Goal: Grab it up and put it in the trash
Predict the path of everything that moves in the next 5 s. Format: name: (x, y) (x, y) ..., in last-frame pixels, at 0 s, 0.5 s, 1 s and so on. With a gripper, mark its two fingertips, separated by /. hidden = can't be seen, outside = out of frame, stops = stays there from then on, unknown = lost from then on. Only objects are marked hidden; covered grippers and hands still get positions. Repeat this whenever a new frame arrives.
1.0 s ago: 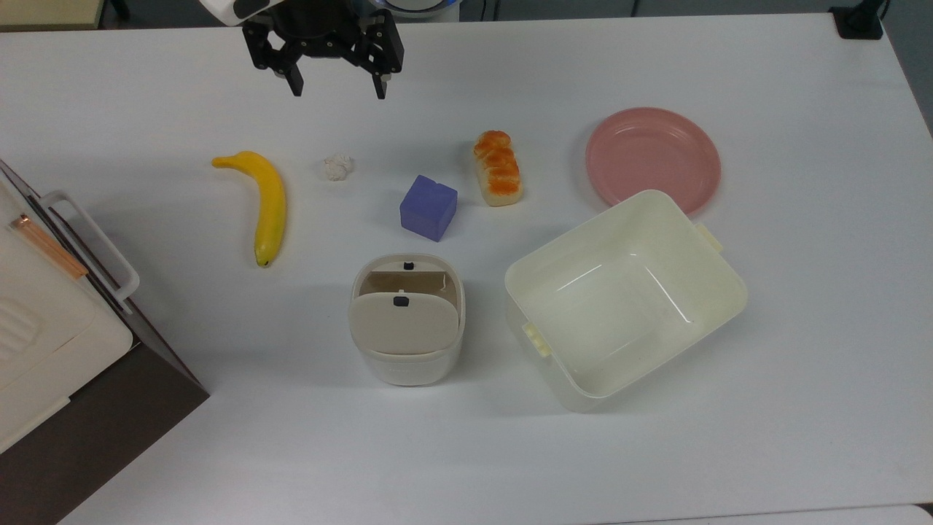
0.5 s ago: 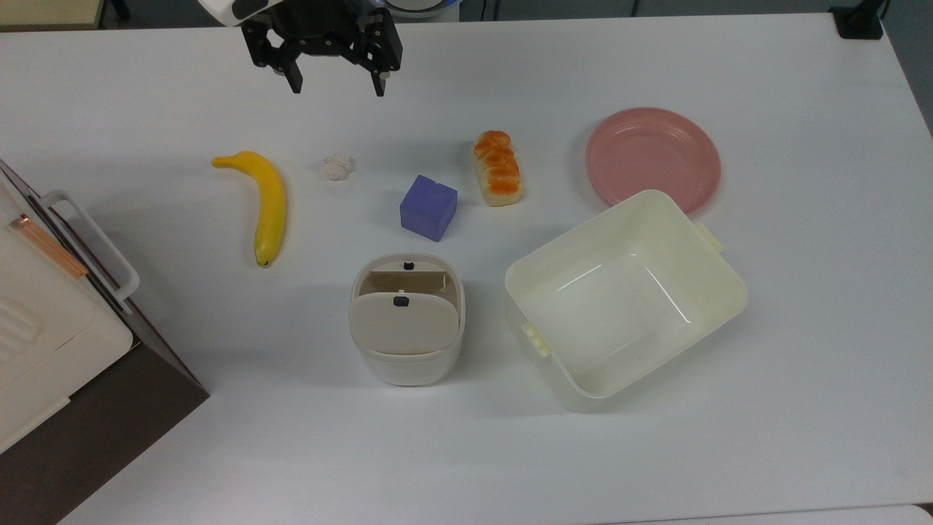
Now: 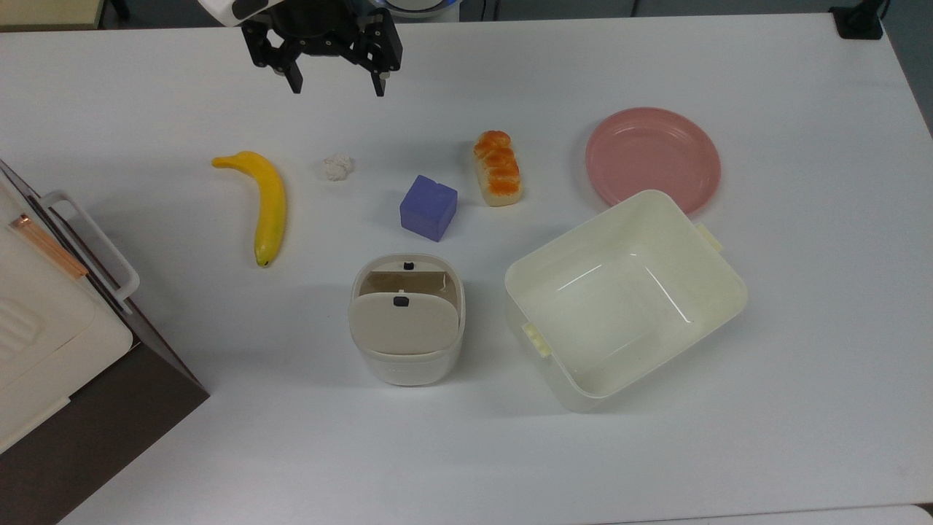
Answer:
gripper: (300, 82)/(377, 86) (300, 82)/(378, 87) (304, 84)/(380, 88) (310, 89)/(386, 92) (313, 90)/(389, 93) (325, 96)/(400, 98) (346, 110)/(419, 113) (336, 133)/(404, 137) (288, 149)/(350, 151) (301, 152)/(353, 152) (321, 159)/(340, 159)

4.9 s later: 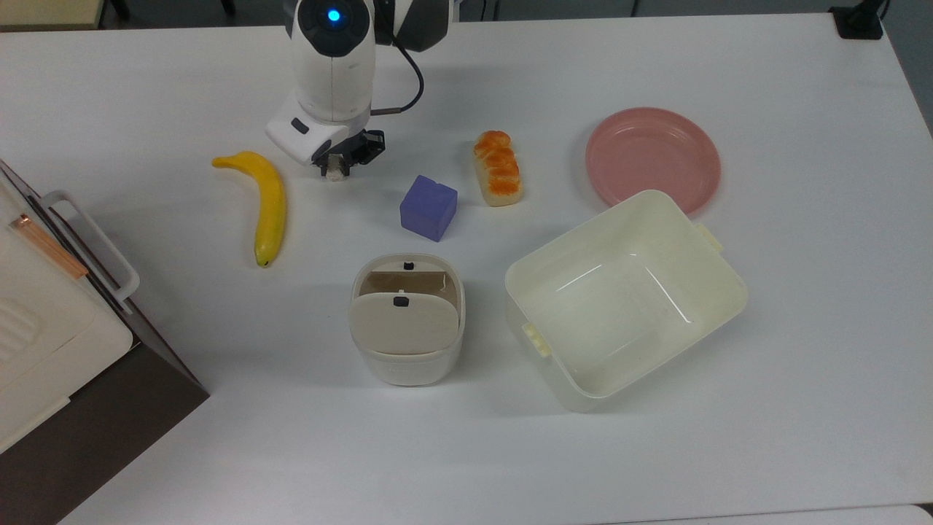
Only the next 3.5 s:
crumpled white paper ball: (335, 168) (361, 164) (501, 151) (494, 176) (412, 255) hidden hidden hidden
gripper: (320, 158)/(341, 158) (345, 158)/(365, 158) (504, 147)/(525, 147) (505, 167)/(528, 167) (389, 262)/(418, 266) (365, 264)/(438, 276) (364, 148)/(438, 166) (370, 94)/(445, 103)

